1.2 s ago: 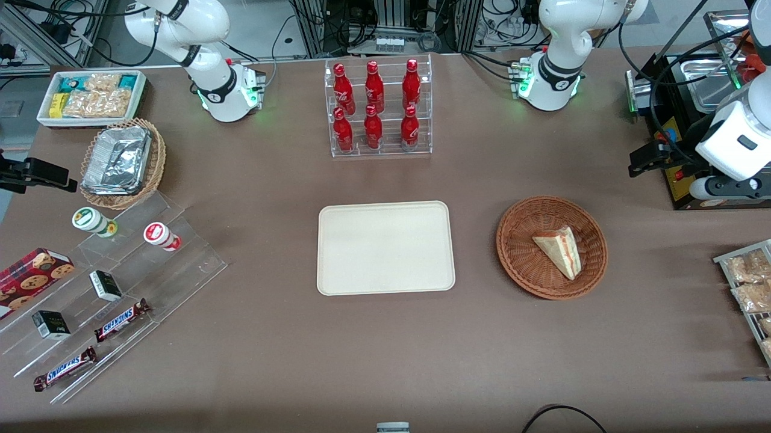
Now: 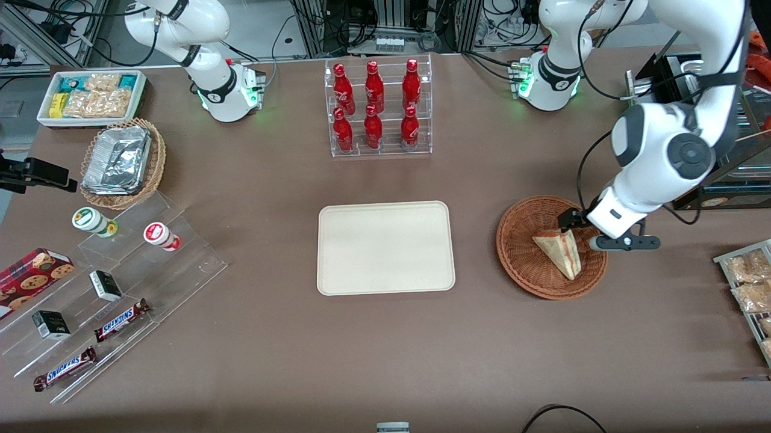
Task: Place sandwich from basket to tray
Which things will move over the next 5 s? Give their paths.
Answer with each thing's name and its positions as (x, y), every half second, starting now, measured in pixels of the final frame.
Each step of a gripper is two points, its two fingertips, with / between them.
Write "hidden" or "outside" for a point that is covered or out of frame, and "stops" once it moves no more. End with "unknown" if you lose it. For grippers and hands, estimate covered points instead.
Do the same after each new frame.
triangular sandwich: (559, 250) (559, 250) (559, 250) (559, 250) (559, 249) (545, 249) (496, 254) (429, 251) (392, 248) stops
gripper: (564, 229)/(601, 229) (563, 241)/(591, 226) (563, 248)/(584, 227) (551, 255)/(570, 233) (552, 245)/(562, 237) (550, 237)/(556, 234) (497, 242)/(503, 240) (422, 237)/(428, 236) (383, 231)/(389, 230) (388, 240)/(394, 238) (383, 239)/(389, 237)

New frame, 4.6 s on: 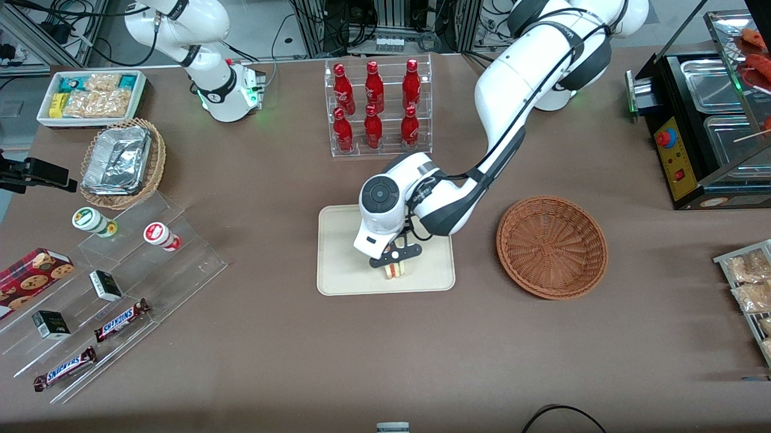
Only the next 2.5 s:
gripper: (386, 241)/(392, 239) (381, 240)/(390, 237) (367, 244)/(397, 235) (377, 234)/(413, 224) (450, 246)/(489, 238) (518, 239)/(561, 235)

